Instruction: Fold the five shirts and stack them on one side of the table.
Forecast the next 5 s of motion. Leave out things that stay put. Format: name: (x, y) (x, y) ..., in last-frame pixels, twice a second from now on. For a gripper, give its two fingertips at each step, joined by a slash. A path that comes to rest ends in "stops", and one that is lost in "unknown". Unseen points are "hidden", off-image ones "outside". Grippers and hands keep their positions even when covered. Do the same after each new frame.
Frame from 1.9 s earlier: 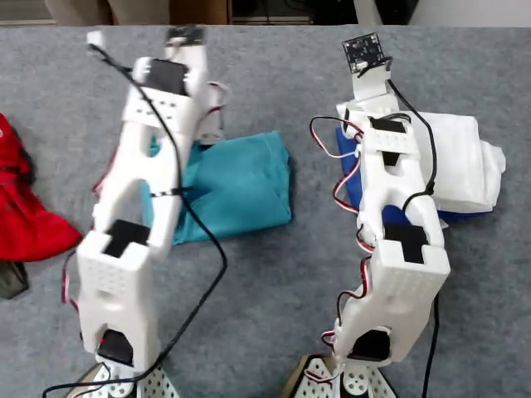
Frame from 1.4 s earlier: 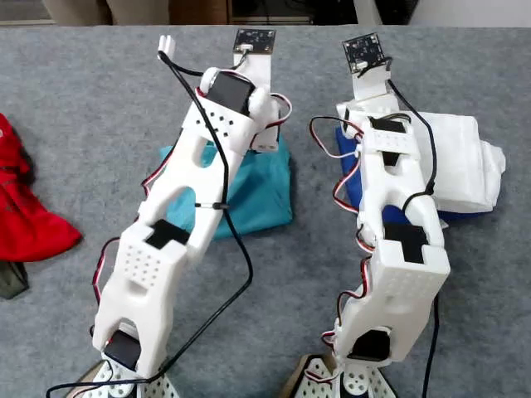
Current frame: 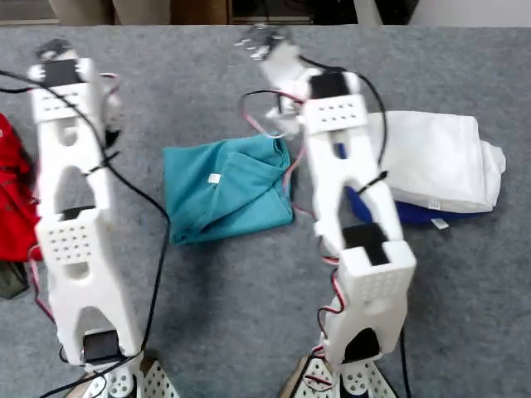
left gripper: (93, 151)/(114, 144) (58, 182)/(76, 175) (88, 192)/(105, 182) (102, 199)/(118, 191) stops
right gripper: (285, 139)/(299, 128) (226, 154)/(237, 143) (220, 166)/(230, 156) (229, 173)/(237, 166) (250, 189)/(257, 183) (279, 211)/(286, 205) (282, 202)/(289, 197) (256, 171)/(264, 165) (246, 176)/(253, 171) (257, 181)/(264, 176) (266, 192)/(274, 187)

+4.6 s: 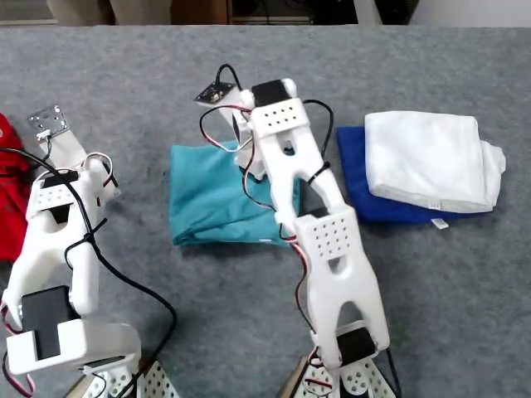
left gripper: (104, 200)/(119, 192) (104, 200)/(119, 192) (104, 200)/(119, 192) (104, 200)/(119, 192) (104, 200)/(119, 192) (104, 200)/(119, 192) (104, 200)/(119, 192) (104, 200)/(119, 192) (108, 195)/(125, 185) (126, 188)/(144, 178) (149, 180)/(167, 171)
right gripper: (260, 182)/(267, 177) (268, 200)/(275, 195) (276, 216)/(283, 211) (278, 158)/(286, 152) (272, 158)/(281, 152) (274, 156)/(284, 149) (275, 152)/(285, 145) (274, 140)/(281, 135) (274, 137)/(280, 133) (281, 157)/(289, 152) (289, 183)/(300, 175)

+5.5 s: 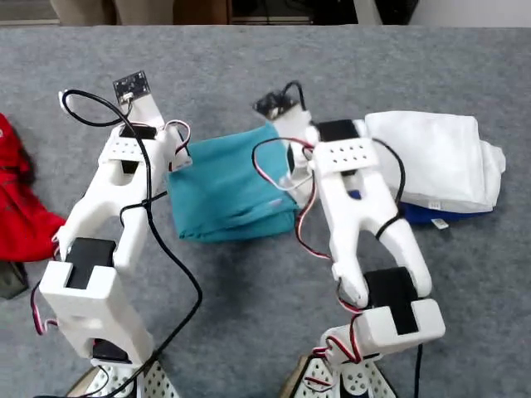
left gripper: (171, 172)/(190, 164) (168, 174)/(185, 166) (164, 176)/(179, 167) (163, 180)/(181, 171) (172, 218)/(190, 215) (174, 223)/(192, 222) (169, 193)/(189, 189) (166, 178)/(186, 172) (164, 176)/(182, 169) (163, 172)/(179, 165) (168, 174)/(174, 171)
right gripper: (298, 208)/(310, 199) (295, 211)/(306, 204) (293, 215)/(301, 209) (282, 176)/(292, 170) (276, 150)/(285, 144) (277, 139)/(286, 134) (280, 123)/(291, 118) (286, 162)/(301, 155) (296, 205)/(312, 195) (292, 218)/(309, 208) (287, 223)/(303, 213)

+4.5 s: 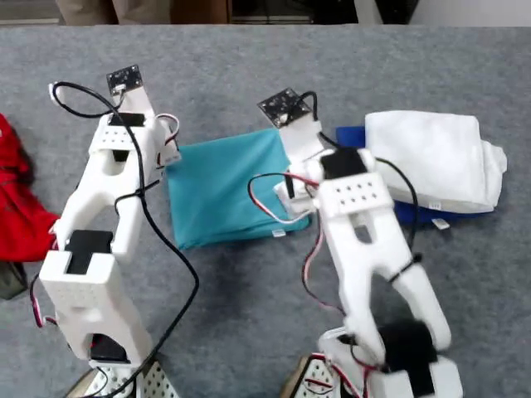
teal shirt: (236, 187) (236, 187) (236, 187) (237, 187) (237, 187) (237, 187) (237, 187) (237, 187) (237, 187) (263, 174) (306, 158)
left gripper: (163, 172)/(179, 165) (168, 174)/(174, 171) (168, 174)/(174, 171) (163, 179)/(171, 176) (149, 195)/(163, 191) (138, 208)/(156, 202) stops
right gripper: (292, 218)/(309, 208) (287, 223)/(303, 213) (289, 231)/(298, 224) (301, 230)/(310, 223) (307, 236)/(319, 229) (307, 237)/(323, 231) (279, 221)/(298, 224) (257, 212)/(273, 221) (257, 207)/(266, 213) (291, 177)/(297, 180) (340, 145)/(346, 149)

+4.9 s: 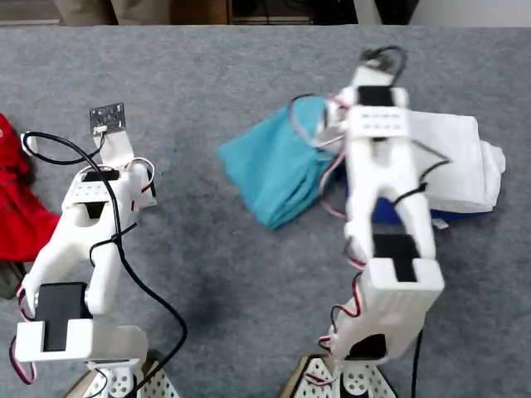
teal shirt: (289, 161) (374, 148) (420, 151) (436, 157) (436, 166) stops
red shirt with grey print: (22, 206) (22, 206) (22, 206) (22, 206) (22, 206) (22, 206) (22, 204) (37, 194) (98, 192) (151, 220) (157, 230)
left gripper: (137, 208)/(155, 201) (137, 208)/(155, 201) (137, 208)/(155, 201) (137, 208)/(155, 201) (137, 208)/(155, 201) (28, 191)/(41, 176) (14, 201)/(24, 192) (47, 187)/(52, 182) (136, 211)/(142, 207) (166, 265)/(175, 259) (109, 245)/(132, 213)
right gripper: (322, 146)/(328, 149) (412, 142)/(418, 146) (460, 156)/(465, 160) (475, 163)/(481, 169) (470, 172)/(483, 183) (473, 143)/(487, 155) (368, 126)/(386, 134) (365, 126)/(382, 133) (369, 127)/(387, 132) (364, 144)/(382, 146) (336, 161)/(354, 158)

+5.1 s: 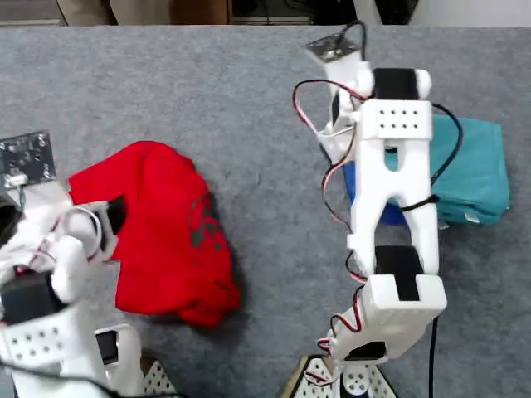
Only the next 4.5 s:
red shirt with grey print: (158, 232) (158, 232) (158, 232) (158, 232) (158, 232) (179, 225) (206, 225) (237, 237) (248, 248) (249, 248)
left gripper: (98, 240)/(123, 204) (23, 288)/(34, 250) (10, 298)/(27, 285) (15, 288)/(33, 273) (27, 294)/(46, 281) (28, 291)/(46, 277) (49, 274)/(67, 261) (86, 249)/(105, 238) (97, 246)/(116, 234) (96, 244)/(116, 233)
right gripper: (331, 164)/(348, 160) (284, 178)/(300, 170) (278, 167)/(293, 158) (186, 163)/(198, 149) (154, 188)/(162, 179) (202, 182)/(208, 175) (255, 183)/(261, 177) (299, 212)/(307, 207) (310, 233)/(320, 228) (304, 199)/(317, 192)

